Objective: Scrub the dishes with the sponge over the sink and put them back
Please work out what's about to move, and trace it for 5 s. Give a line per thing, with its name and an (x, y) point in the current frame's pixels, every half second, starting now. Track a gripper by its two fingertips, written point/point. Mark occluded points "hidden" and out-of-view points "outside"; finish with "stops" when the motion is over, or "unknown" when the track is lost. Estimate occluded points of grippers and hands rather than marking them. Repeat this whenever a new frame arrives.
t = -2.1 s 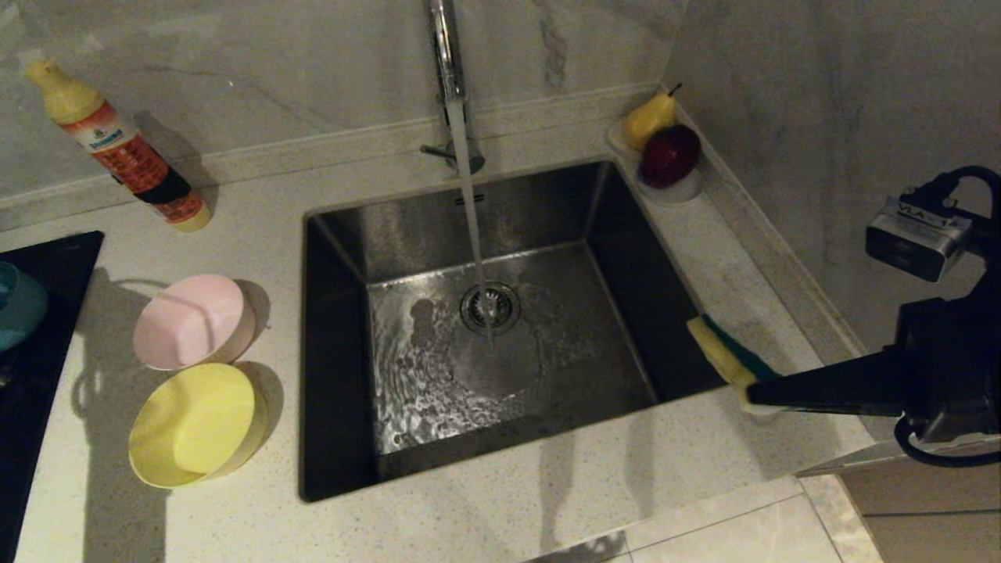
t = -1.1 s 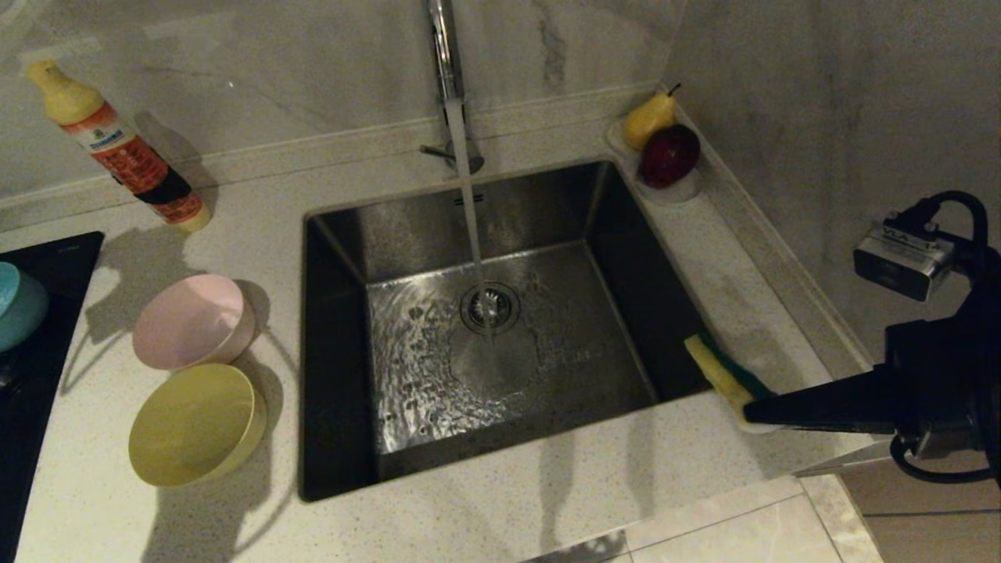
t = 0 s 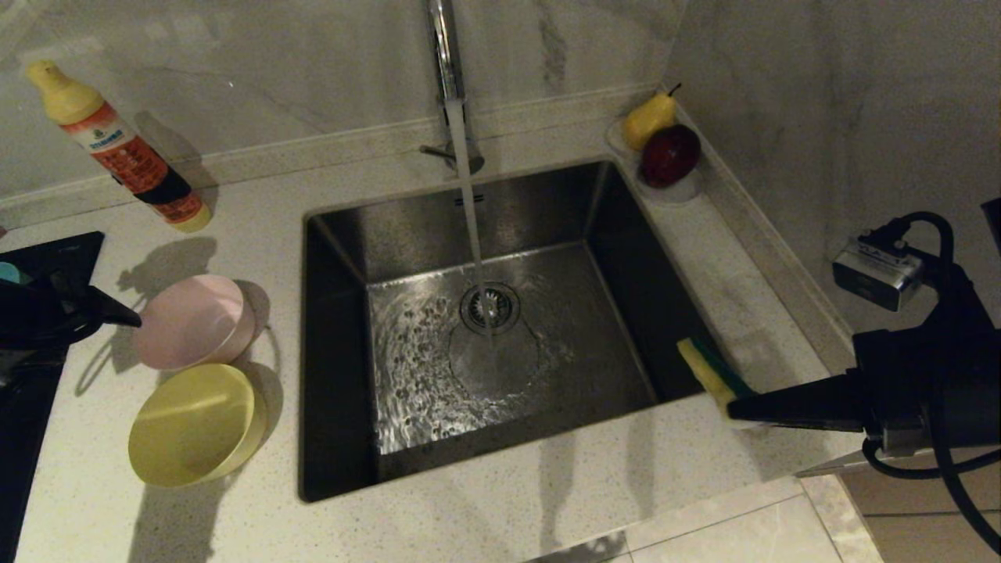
pink bowl: (194, 324) (194, 324) (194, 324) (191, 324) (167, 325) (129, 295) (85, 203) (82, 135) (240, 160) (373, 190) (432, 215)
yellow and green sponge: (718, 380) (722, 381) (725, 386) (720, 387) (723, 389) (724, 389) (725, 393) (729, 394) (744, 386) (753, 380) (757, 380)
robot's left gripper: (57, 359)/(133, 319) (80, 371)/(164, 327) (86, 383)/(174, 337) (88, 395)/(177, 350) (117, 380)/(150, 363) (75, 351)/(76, 350) outside (24, 163)/(26, 162) (206, 175)/(207, 174) (333, 214)/(334, 213) (395, 237)/(396, 237)
robot's right gripper: (733, 416)/(734, 417) (737, 417)/(738, 418) (742, 421)/(743, 422) (734, 423)/(735, 424) (738, 425)/(738, 425) (745, 421)/(745, 422) (743, 437)/(743, 438) (742, 431)/(743, 432) (756, 424)/(757, 425) (772, 420)/(772, 420) (773, 421)/(774, 422)

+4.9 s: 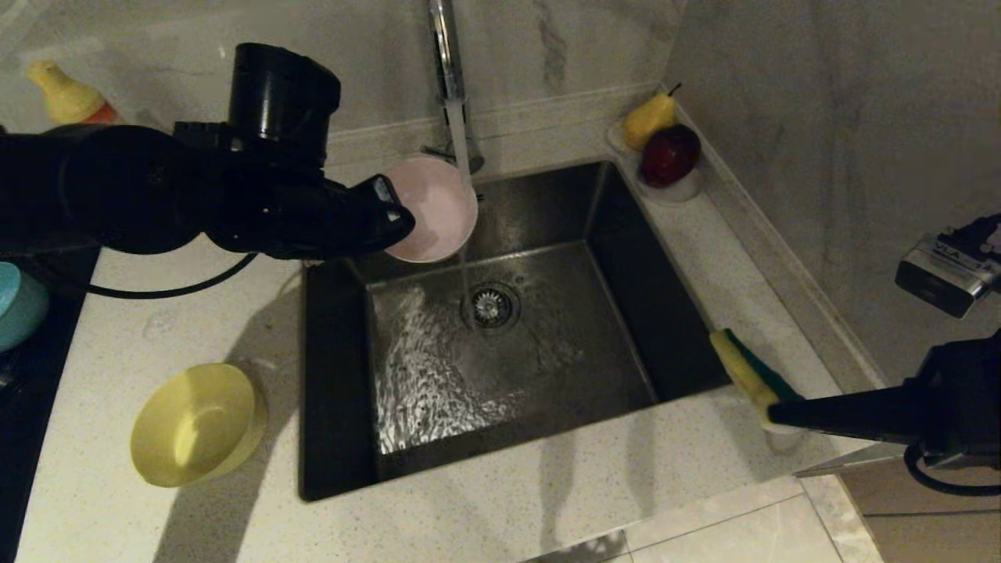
pink bowl: (424, 208) (456, 236) (459, 250) (461, 264) (445, 259) (382, 203) (319, 130) (262, 57) (222, 39) (222, 59) (302, 183)
yellow and green sponge: (757, 378) (758, 384) (755, 389) (751, 394) (750, 397) (760, 394) (766, 391) (766, 387) (765, 390) (759, 391) (728, 368)
robot's left gripper: (383, 230)/(384, 230) (414, 254)/(415, 253) (416, 277)/(417, 276) (420, 301)/(421, 301) (401, 276)/(402, 275) (323, 210)/(325, 209) (273, 148)/(275, 148) (209, 59)/(211, 59) (156, 22)/(158, 22) (141, 20)/(143, 20) (304, 284)/(305, 284)
robot's right gripper: (773, 419)/(774, 420) (773, 426)/(774, 426) (772, 429)/(773, 429) (758, 437)/(759, 437) (765, 438)/(765, 438) (774, 443)/(775, 443) (782, 433)/(782, 433) (783, 427)/(784, 427) (780, 431)/(780, 432) (783, 436)/(783, 437) (787, 452)/(787, 452)

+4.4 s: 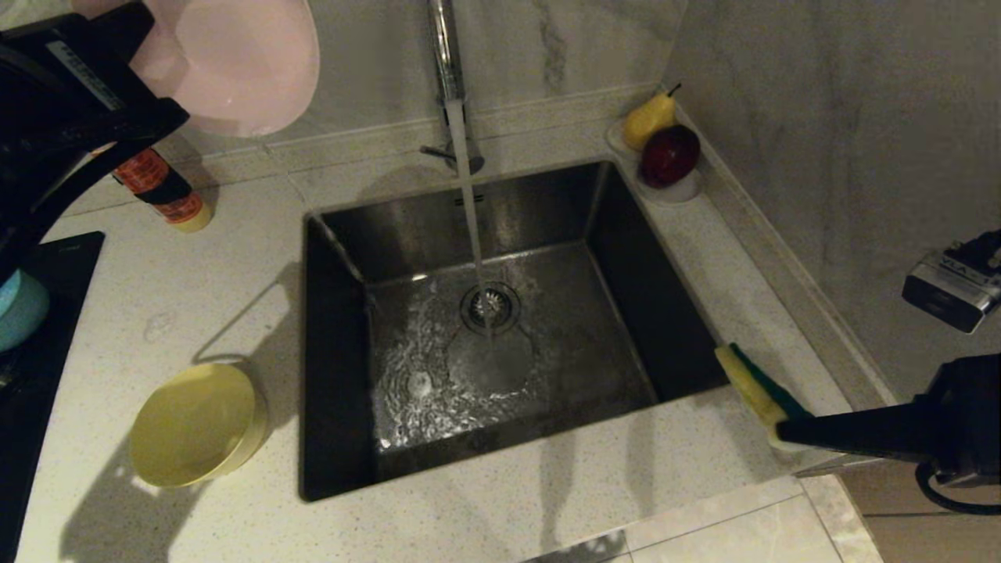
pink bowl: (206, 34) (286, 158) (366, 282) (426, 342) (454, 322) (460, 317) (452, 327) (447, 331) (447, 320) (460, 337) (460, 349)
yellow and green sponge: (765, 396) (734, 372) (703, 349) (620, 346) (507, 378) (454, 392) (460, 368) (461, 361) (470, 341) (472, 327) (467, 324)
robot's left gripper: (141, 18)/(143, 18) (293, 240)/(294, 240) (333, 342)/(334, 342) (393, 346)/(394, 346) (418, 320)/(419, 319) (421, 325)/(422, 325) (414, 332)/(415, 332) (408, 337)/(409, 337) (406, 314)/(407, 314) (423, 341)/(424, 340) (418, 336)/(419, 335)
robot's right gripper: (781, 436)/(782, 437) (787, 447)/(786, 447) (766, 432)/(765, 432) (659, 395)/(659, 396) (499, 437)/(500, 437) (456, 436)/(457, 436) (484, 383)/(485, 383) (483, 362)/(484, 363) (488, 375)/(489, 375) (475, 351)/(476, 352) (467, 346)/(469, 346)

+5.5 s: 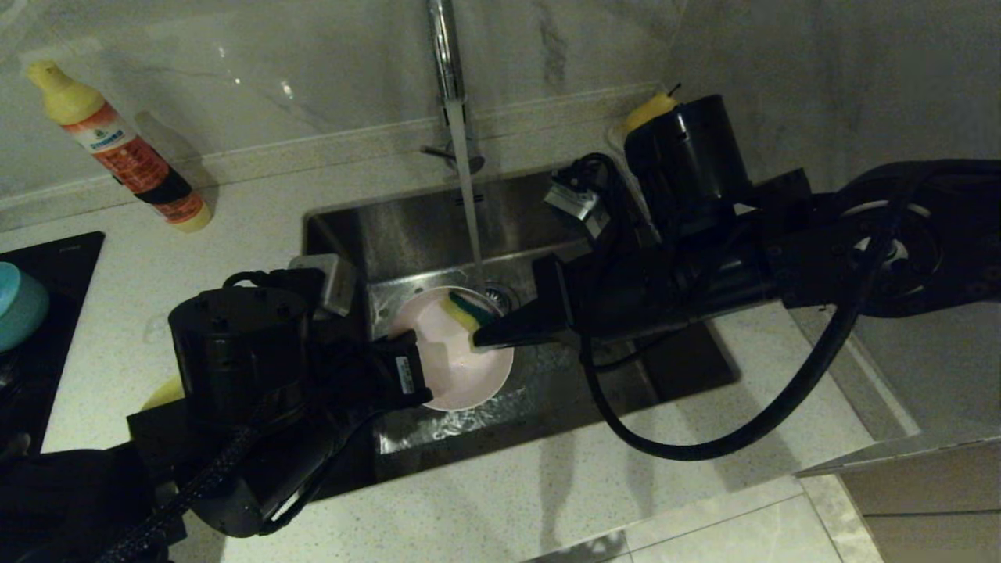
pink bowl: (449, 349) (446, 331) (444, 325) (442, 321) (438, 327) (436, 339) (436, 343) (432, 338) (428, 337) (436, 342) (419, 333)
yellow and green sponge: (471, 321) (475, 348) (456, 354) (438, 356) (453, 332) (464, 317) (451, 327) (444, 338) (461, 330) (470, 314) (510, 261)
robot's left gripper: (405, 336)/(406, 336) (399, 320)/(401, 320) (401, 312)/(402, 312) (397, 311)/(399, 311) (394, 314)/(395, 314) (391, 328)/(393, 328) (391, 335)/(392, 335) (389, 320)/(390, 320) (380, 329)/(382, 329) (390, 333)/(392, 332) (375, 325)/(376, 325)
robot's right gripper: (475, 346)/(477, 346) (483, 381)/(485, 381) (444, 411)/(446, 411) (439, 393)/(440, 393) (463, 349)/(464, 349) (463, 316)/(465, 316) (434, 332)/(435, 333) (442, 381)/(444, 381) (482, 346)/(483, 346) (493, 314)/(494, 315) (512, 283)/(514, 284)

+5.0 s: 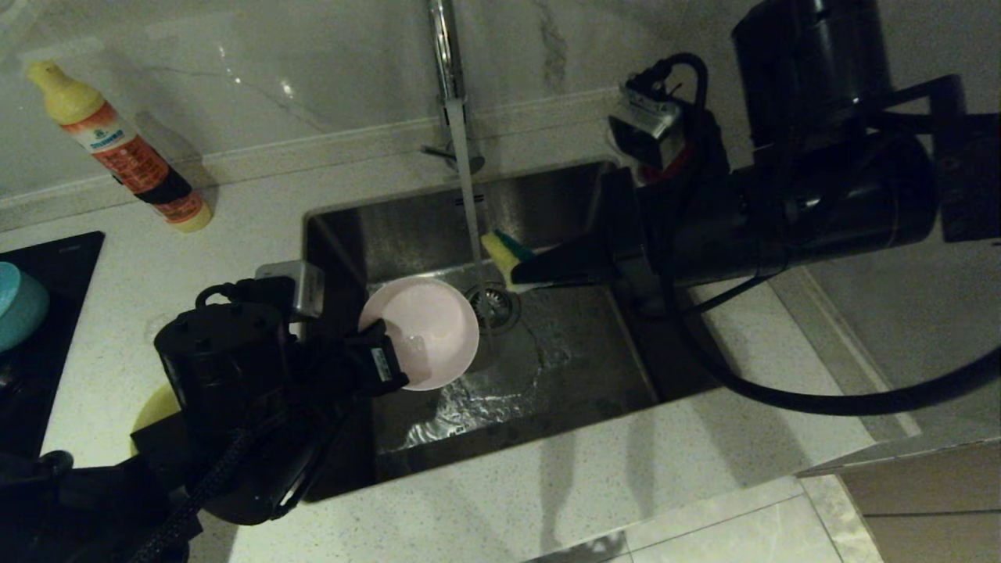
pink bowl: (419, 333) (432, 310) (447, 297) (463, 289) (465, 286) (460, 290) (425, 278) (376, 258) (348, 235) (333, 207) (324, 183)
yellow and green sponge: (510, 261) (601, 256) (653, 273) (682, 299) (683, 302) (688, 299) (692, 306) (693, 315) (690, 319) (685, 320) (680, 320)
robot's left gripper: (375, 325)/(376, 325) (380, 310)/(381, 310) (412, 317)/(413, 317) (425, 306)/(426, 306) (427, 304)/(428, 303) (425, 308)/(426, 307) (393, 305)/(394, 305) (325, 267)/(326, 267) (291, 220)/(293, 219) (276, 189)/(277, 189) (271, 175)/(273, 175)
robot's right gripper: (512, 283)/(514, 284) (616, 263)/(617, 264) (678, 309)/(679, 310) (701, 337)/(701, 338) (705, 339)/(705, 340) (710, 338)/(710, 339) (714, 349)/(714, 349) (715, 354)/(715, 355) (712, 351)/(712, 352) (705, 358)/(705, 359) (700, 357)/(700, 357)

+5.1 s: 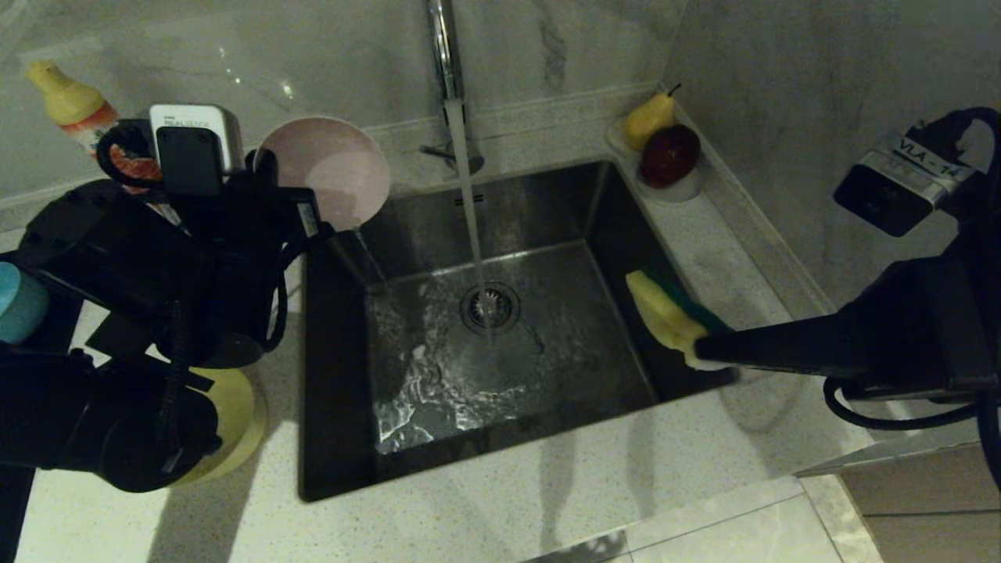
pink bowl: (321, 175) (306, 146) (327, 224) (212, 225) (96, 226) (39, 253) (63, 253) (85, 254) (101, 259) (111, 264) (106, 267)
yellow and green sponge: (679, 319) (677, 321) (679, 332) (691, 344) (704, 356) (708, 359) (716, 366) (725, 372) (730, 375) (737, 379) (741, 385)
robot's left gripper: (265, 159)/(266, 159) (247, 128)/(248, 128) (279, 219)/(281, 219) (237, 225)/(239, 224) (48, 264)/(49, 263) outside (37, 331)/(38, 330) (56, 295)/(56, 294) (77, 298)/(78, 297) (88, 307)/(89, 306) (44, 297)/(75, 253)
robot's right gripper: (699, 356)/(699, 356) (696, 357)/(696, 358) (696, 366)/(696, 367) (713, 381)/(714, 382) (725, 392)/(726, 392) (726, 392)/(727, 393) (729, 395)/(729, 396) (746, 410)/(746, 410) (758, 415)/(759, 416) (759, 417)/(759, 417) (768, 428)/(768, 428)

